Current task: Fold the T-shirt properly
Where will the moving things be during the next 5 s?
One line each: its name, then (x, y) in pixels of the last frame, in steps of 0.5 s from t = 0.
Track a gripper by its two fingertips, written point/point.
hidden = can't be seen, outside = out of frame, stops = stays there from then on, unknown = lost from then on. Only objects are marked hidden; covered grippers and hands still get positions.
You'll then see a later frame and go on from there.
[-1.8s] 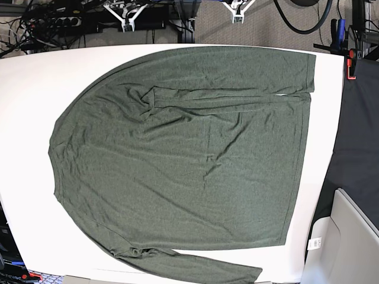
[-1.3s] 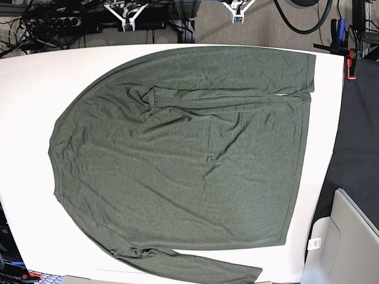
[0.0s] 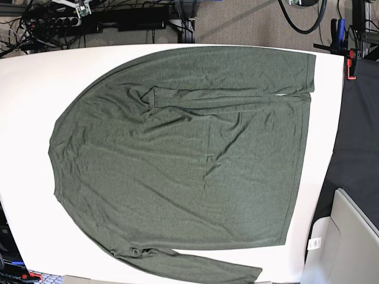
robot's left gripper: outside (303, 6)/(302, 6) (300, 47)/(300, 47) (327, 75)/(321, 77) (325, 74)/(311, 80) (320, 72)/(307, 78) (310, 69)/(297, 72) (291, 73)/(288, 73) stops
robot's right gripper: (85, 4)/(85, 4) (61, 30)/(60, 30) (54, 50)/(53, 50) (60, 72)/(59, 72) (64, 86)/(60, 88) (70, 85)/(59, 89) (70, 85)/(59, 89) (70, 85)/(59, 89) (79, 85)/(66, 87) (89, 85)/(75, 80) (94, 98)/(82, 92)

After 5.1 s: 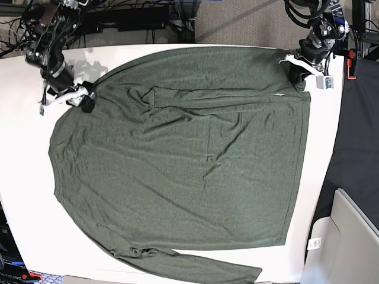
dark green long-sleeved T-shirt: (186, 154) (185, 154) (176, 150) (171, 154) (170, 160) (170, 160) (170, 160) (170, 160) (170, 159) (173, 151) (176, 155)
robot's left gripper: (290, 73)/(289, 73) (289, 66)/(288, 67) (295, 47)/(294, 47) (309, 76)/(308, 76) (299, 113)/(298, 114) (298, 94)/(286, 96) (298, 79)/(286, 81) (288, 81)/(276, 84) (281, 89)/(280, 90) (302, 71)/(301, 71) (310, 73)/(309, 73)
robot's right gripper: (95, 102)/(83, 96) (87, 94)/(86, 94) (68, 67)/(67, 67) (63, 89)/(62, 89) (59, 107)/(59, 106) (59, 105)/(59, 105) (59, 105)/(59, 105) (60, 105)/(59, 105) (62, 104)/(61, 104) (66, 90)/(66, 90) (68, 98)/(68, 97)

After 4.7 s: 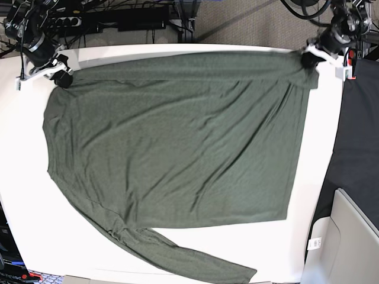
dark green long-sleeved T-shirt: (175, 146) (176, 162) (178, 173) (179, 173) (179, 173) (179, 173) (179, 173) (179, 173) (178, 170) (178, 165) (177, 148)
robot's left gripper: (307, 62)/(306, 62) (309, 95)/(308, 95) (301, 122)/(300, 122) (297, 130)/(296, 130) (316, 117)/(308, 122) (303, 95)/(295, 100) (295, 111)/(293, 113) (292, 110)/(292, 111) (293, 110)/(292, 111) (301, 102)/(300, 103) (304, 80)/(303, 81)
robot's right gripper: (72, 81)/(71, 80) (63, 117)/(63, 117) (67, 144)/(67, 144) (81, 153)/(80, 152) (82, 151)/(74, 146) (78, 127)/(69, 123) (79, 122)/(70, 118) (73, 115)/(66, 109) (70, 133)/(64, 125) (61, 116)/(60, 115) (64, 94)/(63, 94)

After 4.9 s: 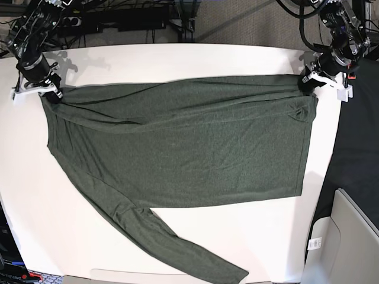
dark green long-sleeved T-shirt: (177, 151) (176, 135) (176, 132) stops
robot's left gripper: (304, 85)/(303, 85) (308, 69)/(307, 70) (311, 67)/(310, 67) (313, 71)/(306, 73) (335, 70)/(327, 73) (336, 100)/(328, 104) (318, 138)/(312, 142) (302, 172)/(297, 177) (304, 175)/(299, 180) (312, 168)/(307, 174) (294, 168)/(287, 171)
robot's right gripper: (62, 99)/(62, 98) (56, 82)/(56, 82) (53, 77)/(52, 76) (55, 78)/(49, 73) (41, 69)/(35, 63) (38, 68)/(33, 61) (12, 117)/(6, 111) (28, 170)/(20, 164) (43, 191)/(36, 185) (43, 195)/(36, 189) (44, 195)/(36, 189)

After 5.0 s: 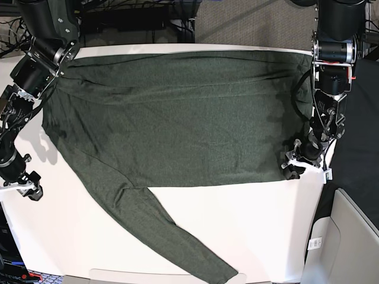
dark green long-sleeved T-shirt: (174, 131) (173, 130) (173, 130) (173, 130) (173, 130) (173, 130) (172, 125) (171, 121) stops
robot's left gripper: (294, 168)/(287, 171) (275, 169)/(274, 169) (275, 169)/(274, 169) (283, 170)/(282, 170) (280, 172)/(279, 172) (280, 169)/(279, 169) (287, 170)/(286, 170) (300, 151)/(299, 151) stops
robot's right gripper: (44, 195)/(36, 189) (43, 196)/(36, 190) (72, 206)/(63, 201) (91, 200)/(81, 196) (91, 181)/(81, 179) (100, 174)/(99, 174) (81, 164)/(80, 165) (52, 143)/(51, 143) (76, 159)/(61, 163) (97, 171)/(78, 176) (107, 164)/(88, 168)

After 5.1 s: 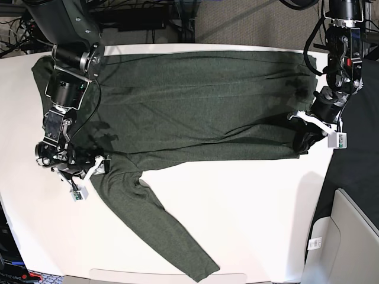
dark green long-sleeved T-shirt: (171, 120) (172, 119) (171, 115) (168, 110) (165, 106) (163, 104) stops
robot's left gripper: (297, 148)/(296, 148) (298, 147)/(297, 147) (298, 146)/(297, 146) (296, 138)/(295, 138) (296, 122)/(295, 122) (301, 115)/(300, 115) (297, 103)/(296, 103) (297, 102)/(290, 101) (299, 106)/(291, 105) (296, 105)/(288, 104) (295, 105)/(287, 104)
robot's right gripper: (108, 164)/(90, 168) (115, 161)/(114, 161) (94, 156)/(93, 156) (86, 137)/(85, 137) (86, 129)/(85, 129) (83, 124)/(82, 124) (81, 117)/(80, 117) (78, 113)/(77, 113) (84, 118)/(71, 118) (81, 170)/(67, 168) (121, 199)/(105, 198)

